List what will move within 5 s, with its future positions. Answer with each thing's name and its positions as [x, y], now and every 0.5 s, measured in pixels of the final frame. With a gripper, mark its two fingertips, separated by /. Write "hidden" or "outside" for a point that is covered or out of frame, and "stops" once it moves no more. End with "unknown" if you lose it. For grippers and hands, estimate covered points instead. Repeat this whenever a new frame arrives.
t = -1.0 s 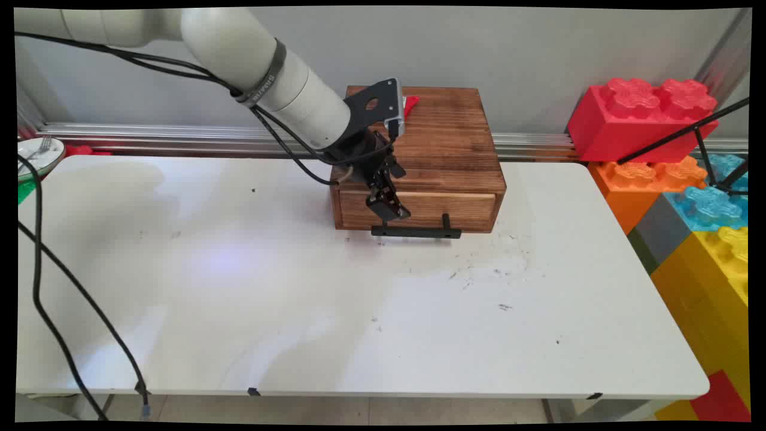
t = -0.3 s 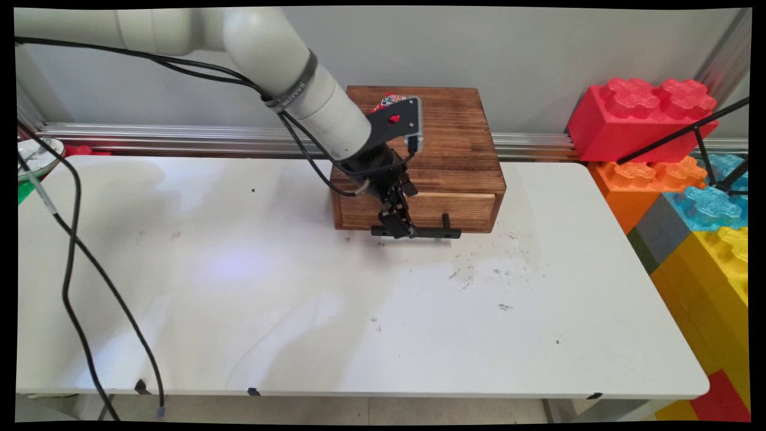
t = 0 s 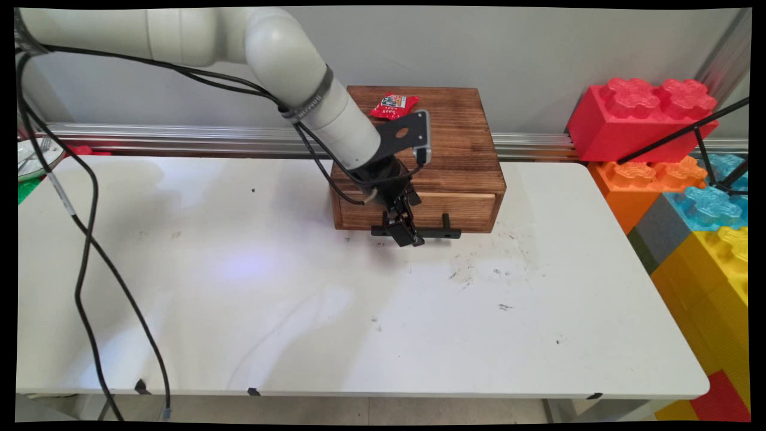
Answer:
wooden drawer with black handle: [416, 171] [416, 171] [416, 171] [416, 171] [416, 172] [417, 180] [418, 189] [419, 198] [420, 208] [421, 217] [421, 224]
blue rectangular box: hidden hidden hidden hidden hidden hidden hidden [415, 186] [416, 195] [416, 202] [416, 209]
green and orange snack packet: hidden hidden hidden hidden hidden hidden hidden hidden [400, 225] [402, 233] [402, 242]
black robot gripper: [419, 242]/[416, 201] [421, 252]/[419, 213] [420, 261]/[418, 221] [421, 266]/[418, 226] [423, 270]/[419, 229] [427, 284]/[422, 242] [432, 300]/[424, 255] [436, 316]/[427, 269] [437, 334]/[428, 284] [435, 349]/[428, 297] [435, 363]/[427, 309]

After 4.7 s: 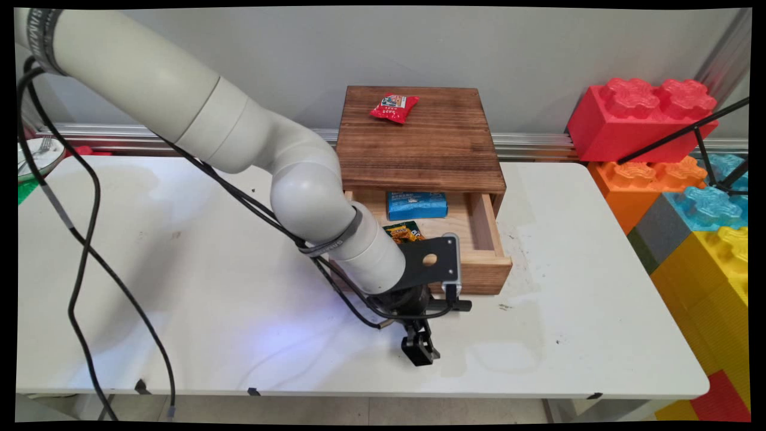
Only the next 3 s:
wooden drawer with black handle: [421, 220] [421, 228] [422, 234] [422, 241] [423, 247] [424, 253] [425, 259]
blue rectangular box: [416, 205] [416, 213] [416, 218] [416, 224] [417, 230] [417, 235] [418, 241]
green and orange snack packet: [402, 237] [402, 246] [402, 253] [402, 261] [402, 267] [402, 274] [402, 280]
black robot gripper: [434, 356]/[427, 303] [436, 370]/[427, 314] [436, 381]/[427, 324] [436, 392]/[426, 333] [435, 402]/[425, 343] [433, 412]/[424, 352] [432, 423]/[423, 362]

